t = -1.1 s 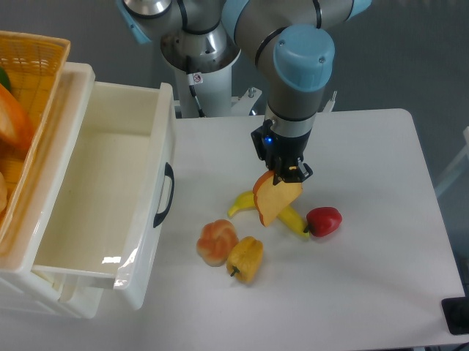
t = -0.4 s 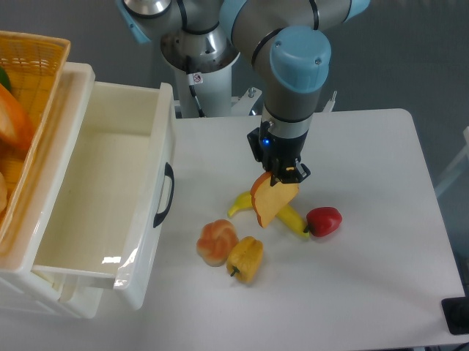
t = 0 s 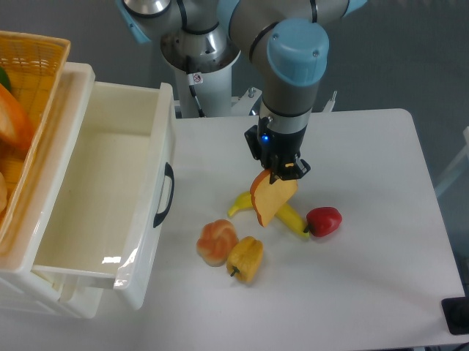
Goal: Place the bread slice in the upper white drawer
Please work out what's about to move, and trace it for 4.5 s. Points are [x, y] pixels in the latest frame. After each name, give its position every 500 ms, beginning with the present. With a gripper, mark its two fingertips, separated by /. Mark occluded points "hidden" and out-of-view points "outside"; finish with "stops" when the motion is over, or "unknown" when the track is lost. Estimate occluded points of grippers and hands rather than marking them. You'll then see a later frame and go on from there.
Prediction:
bread slice: [272, 196] [262, 189] [226, 175] [172, 148] [135, 133] [111, 126] [105, 157] [107, 193] [115, 211] [117, 216]
gripper: [273, 179]/[273, 179] [263, 170]/[263, 170] [228, 154]/[228, 154] [179, 126]/[179, 126] [121, 105]/[121, 105] [110, 104]/[110, 104] [123, 122]/[102, 108] [134, 128]/[94, 102] [148, 141]/[103, 111] [194, 157]/[148, 135]

